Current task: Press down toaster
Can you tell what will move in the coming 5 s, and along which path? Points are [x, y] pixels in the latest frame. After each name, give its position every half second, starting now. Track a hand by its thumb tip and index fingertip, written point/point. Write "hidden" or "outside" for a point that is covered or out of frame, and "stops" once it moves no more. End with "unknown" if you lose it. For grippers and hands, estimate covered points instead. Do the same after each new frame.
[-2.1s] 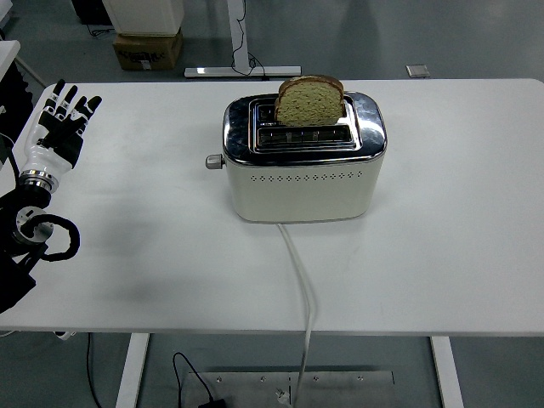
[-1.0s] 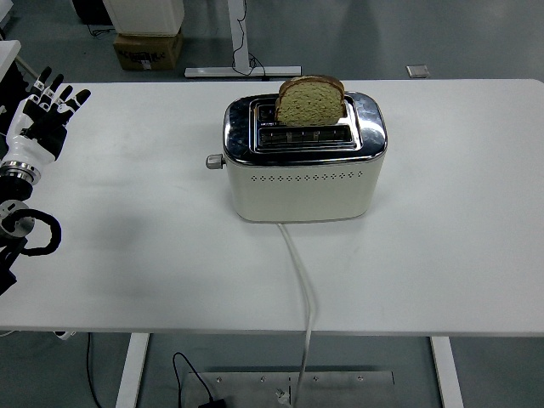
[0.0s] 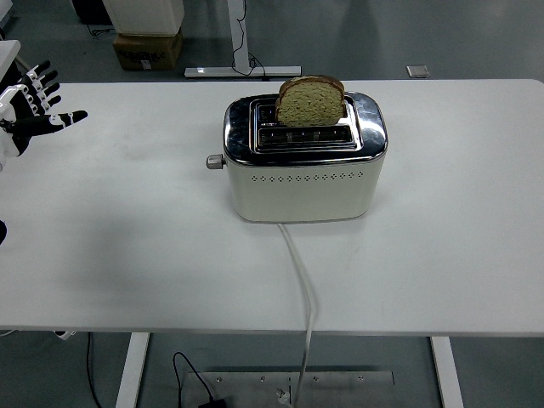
black and white robot hand: [86, 114]/[60, 99] [90, 118]/[65, 88] [110, 140]/[99, 90] [121, 174]/[134, 103] [133, 202]/[160, 132] [154, 215]/[189, 146] [147, 225]/[186, 157] [155, 225]/[192, 157] [161, 224]/[198, 154] [167, 229]/[204, 161] [169, 234]/[207, 165]

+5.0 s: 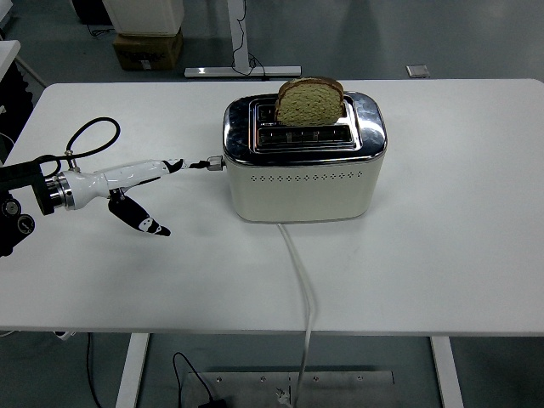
slice of bread: [309, 110] [309, 117] [310, 120] [310, 126] [311, 125] [310, 110] stops
silver toaster lever: [215, 163] [217, 168] [218, 171] [218, 177] [218, 176] [215, 162] stops
black and white robot hand: [169, 234]/[207, 165] [170, 239]/[207, 172] [174, 240]/[212, 173] [176, 247]/[212, 179] [173, 247]/[208, 180] [169, 246]/[200, 179] [138, 170]/[147, 98] [108, 100]/[96, 59] [116, 100]/[103, 72] [115, 102]/[98, 84] [122, 100]/[104, 88]

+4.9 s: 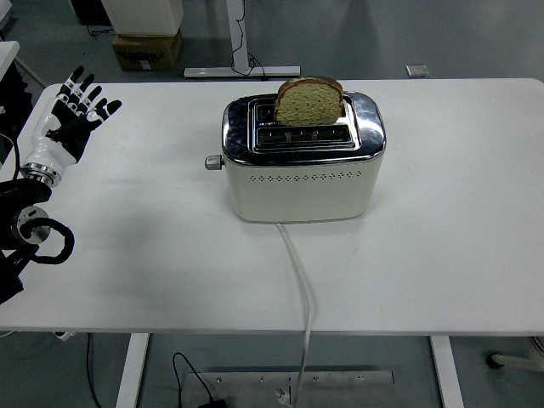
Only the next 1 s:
black and white robot hand: [120, 103]/[100, 88] [129, 94]/[114, 89] [139, 97]/[124, 94]

